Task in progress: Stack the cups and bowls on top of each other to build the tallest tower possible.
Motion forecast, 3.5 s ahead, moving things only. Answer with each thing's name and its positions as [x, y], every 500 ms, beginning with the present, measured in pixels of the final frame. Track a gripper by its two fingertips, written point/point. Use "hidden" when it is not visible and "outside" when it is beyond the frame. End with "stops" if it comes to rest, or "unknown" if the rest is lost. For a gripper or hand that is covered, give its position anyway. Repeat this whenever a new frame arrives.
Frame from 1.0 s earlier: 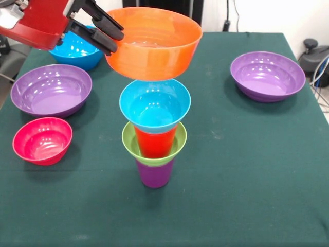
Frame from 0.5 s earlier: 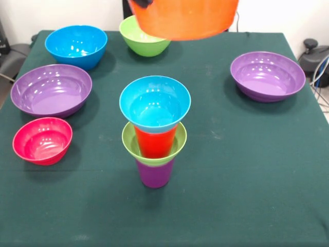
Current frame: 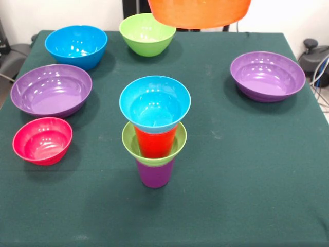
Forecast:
orange bowl: [199, 0] [191, 9] [184, 23] [181, 29] [181, 33] [180, 46] [179, 51] [175, 55]
gripper: outside outside [154, 15]/[154, 15] [152, 21]/[152, 21] [152, 26]/[152, 26] [150, 38]/[150, 38] [148, 40]/[148, 40] [144, 47]/[144, 47]

